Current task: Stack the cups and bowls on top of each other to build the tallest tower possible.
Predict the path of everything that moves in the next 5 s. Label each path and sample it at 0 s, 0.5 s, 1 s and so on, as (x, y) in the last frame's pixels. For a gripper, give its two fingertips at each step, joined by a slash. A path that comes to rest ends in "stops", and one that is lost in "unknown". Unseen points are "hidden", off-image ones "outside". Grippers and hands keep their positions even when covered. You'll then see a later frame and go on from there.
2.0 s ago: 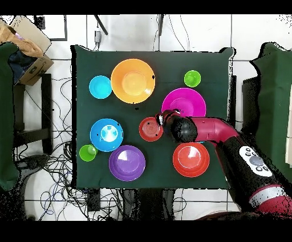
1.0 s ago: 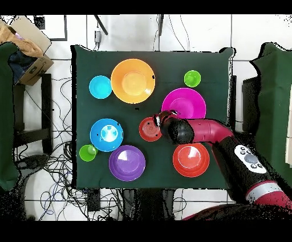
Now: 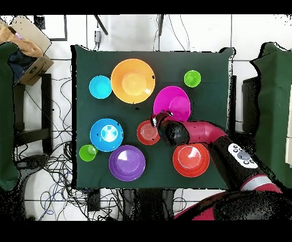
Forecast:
large magenta bowl: (172, 106) (172, 107) (172, 107) (174, 105) (175, 104) (181, 106) (188, 104) (187, 102) (182, 99) (187, 112) (176, 114)
gripper: (153, 113)/(161, 111) (153, 113)/(161, 111) (153, 113)/(160, 110) (154, 110)/(159, 108) (154, 109)/(158, 107) (159, 105)/(161, 105) (172, 108)/(173, 108) (173, 102)/(173, 102) (178, 103)/(178, 103) (183, 119)/(183, 119) (173, 121)/(173, 121)

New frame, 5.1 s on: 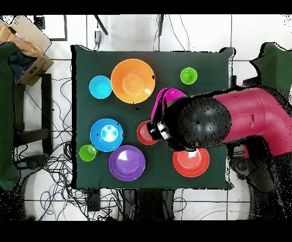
large magenta bowl: (173, 114) (161, 125) (164, 131) (164, 128) (163, 124) (165, 126) (163, 127) (158, 124) stops
gripper: (170, 121)/(170, 121) (154, 135)/(154, 135) (156, 141)/(156, 141) (156, 136)/(156, 136) (154, 134)/(154, 134) (156, 136)/(156, 136) (153, 136)/(153, 136) (148, 133)/(148, 133) (146, 134)/(146, 134) (148, 136)/(148, 136) (147, 137)/(147, 137)

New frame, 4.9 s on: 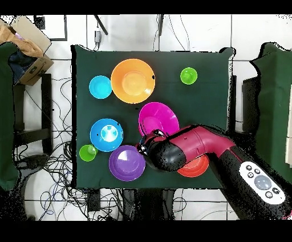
large magenta bowl: (159, 123) (154, 125) (156, 124) (168, 116) stops
gripper: (146, 137)/(146, 137) (141, 140)/(148, 133) (145, 138)/(152, 132) (154, 133)/(164, 127) (159, 135)/(169, 128) (150, 134)/(159, 126) (149, 127)/(156, 120) (142, 130)/(149, 123) (132, 136)/(138, 130) (146, 130)/(153, 123) (161, 121)/(168, 114)

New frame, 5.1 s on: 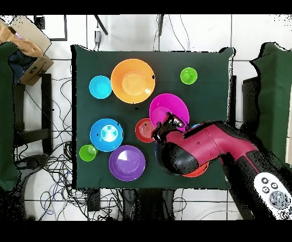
large magenta bowl: (169, 115) (169, 115) (169, 115) (169, 115) (171, 117) (173, 120) stops
gripper: (161, 122)/(168, 115) (161, 121)/(166, 114) (162, 124)/(167, 116) (166, 127)/(171, 119) (162, 129)/(167, 122) (160, 130)/(165, 123) (162, 128)/(168, 121) (163, 125)/(169, 118) (160, 125)/(166, 118) (156, 126)/(161, 119) (155, 129)/(159, 121)

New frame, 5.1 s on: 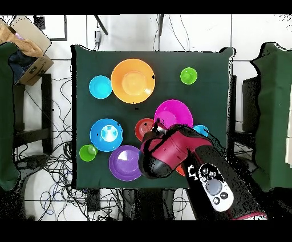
large magenta bowl: (173, 121) (173, 120) (171, 112) (167, 112) (168, 111) (174, 105) (182, 98) (179, 95) (170, 99) (167, 103) (167, 106)
gripper: (154, 129)/(159, 121) (155, 130)/(160, 123) (158, 129)/(158, 129) (158, 131)/(158, 131) (158, 131)/(158, 131) (162, 121)/(162, 121) (166, 113)/(166, 113) (162, 110)/(162, 110) (152, 115)/(152, 115) (150, 119)/(150, 119) (150, 122)/(150, 122)

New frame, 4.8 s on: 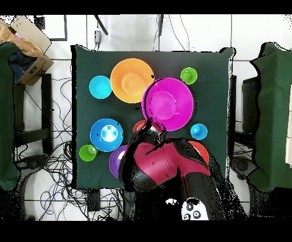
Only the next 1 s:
large magenta bowl: (167, 105) (165, 109) (159, 116)
gripper: (150, 121)/(150, 121) (149, 125)/(149, 125) (144, 133)/(144, 133)

